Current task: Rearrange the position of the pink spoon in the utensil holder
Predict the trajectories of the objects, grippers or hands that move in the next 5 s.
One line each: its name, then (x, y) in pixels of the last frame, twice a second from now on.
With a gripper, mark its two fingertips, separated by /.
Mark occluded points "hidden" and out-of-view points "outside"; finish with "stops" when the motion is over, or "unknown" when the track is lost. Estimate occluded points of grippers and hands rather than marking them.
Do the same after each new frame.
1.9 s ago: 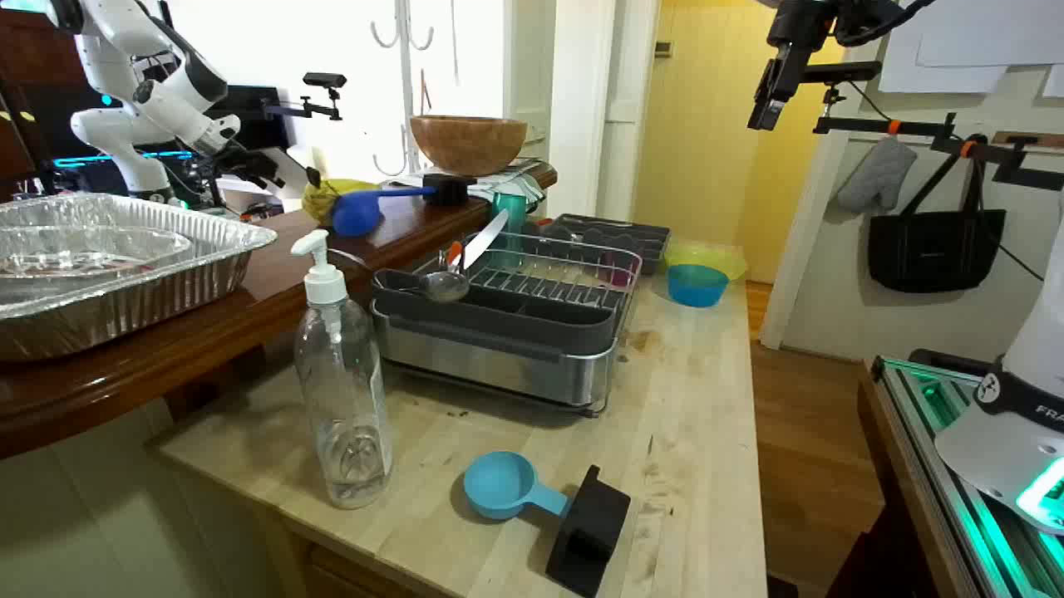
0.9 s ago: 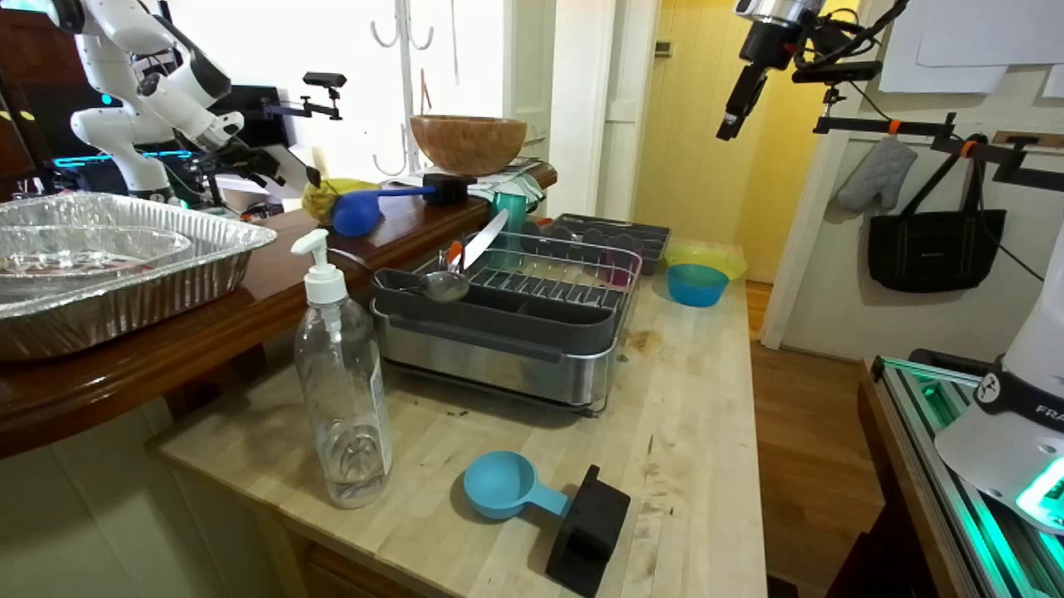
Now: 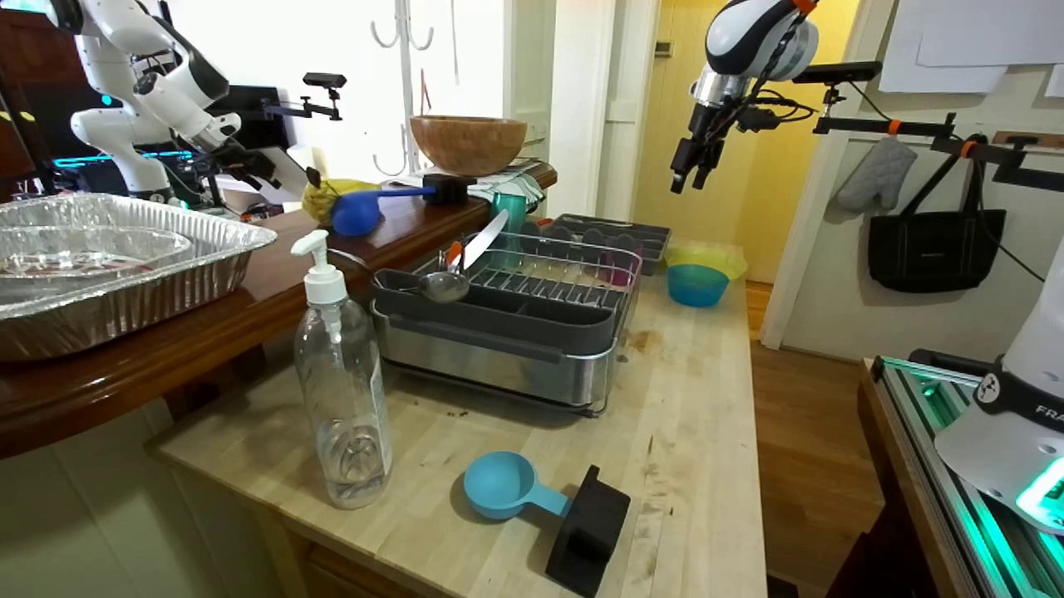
gripper: (697, 189)/(677, 193) (687, 202)/(666, 207) (686, 202)/(664, 206) (673, 220)/(651, 225) (660, 231)/(635, 236) (654, 236)/(627, 238) (652, 240)/(623, 240) (652, 240)/(621, 239) (651, 242)/(618, 240) (651, 246)/(620, 244) (652, 252)/(622, 252)

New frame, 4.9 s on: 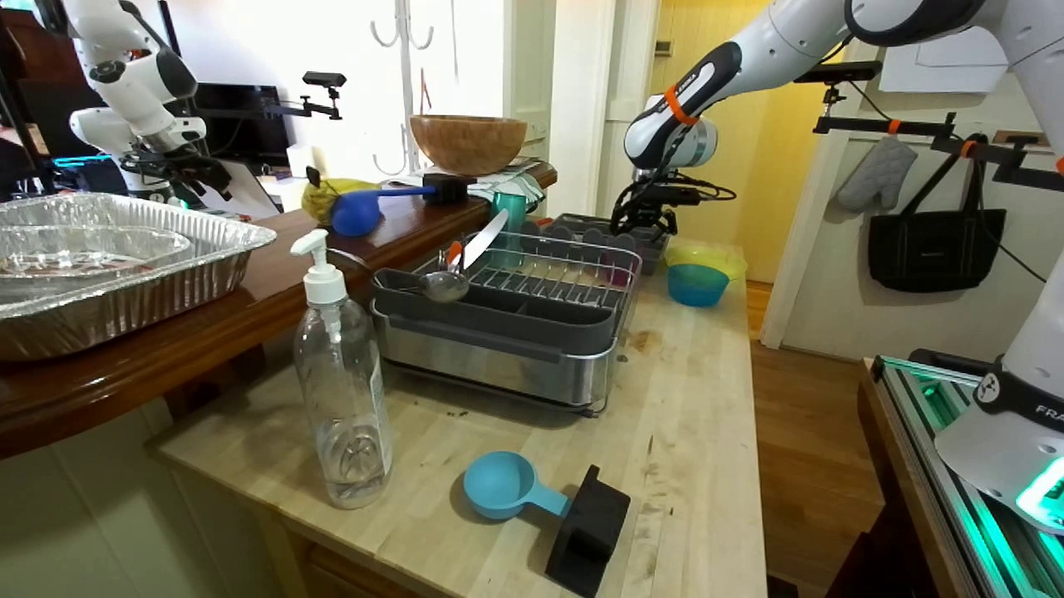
pink spoon: (620, 226) (620, 226) (620, 226) (620, 226) (617, 227) (612, 228) (613, 223) (610, 217) (602, 214) stops
gripper: (652, 252)/(622, 252) (653, 251)/(619, 252) (652, 254)/(625, 255) (656, 254)/(627, 256) (640, 255)/(630, 256) (635, 256)/(632, 256) (635, 248)/(632, 249) (632, 234)/(629, 234) (617, 236)/(614, 236) (604, 236)/(601, 235) (596, 228)/(593, 227)

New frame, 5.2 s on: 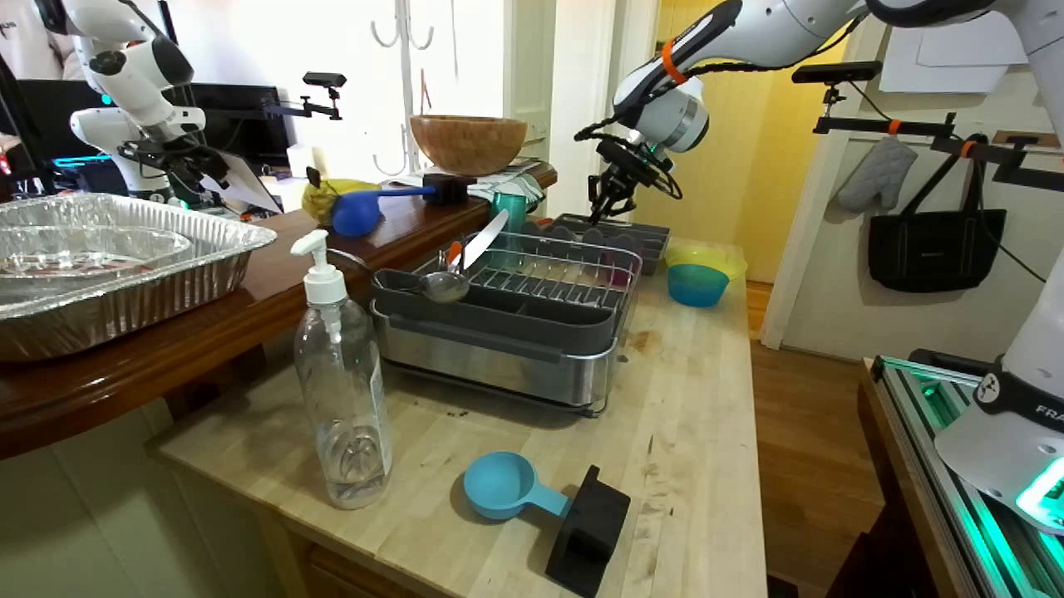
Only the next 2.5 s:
pink spoon: (598, 206) (598, 205) (605, 210) (613, 214) (620, 216) (623, 218)

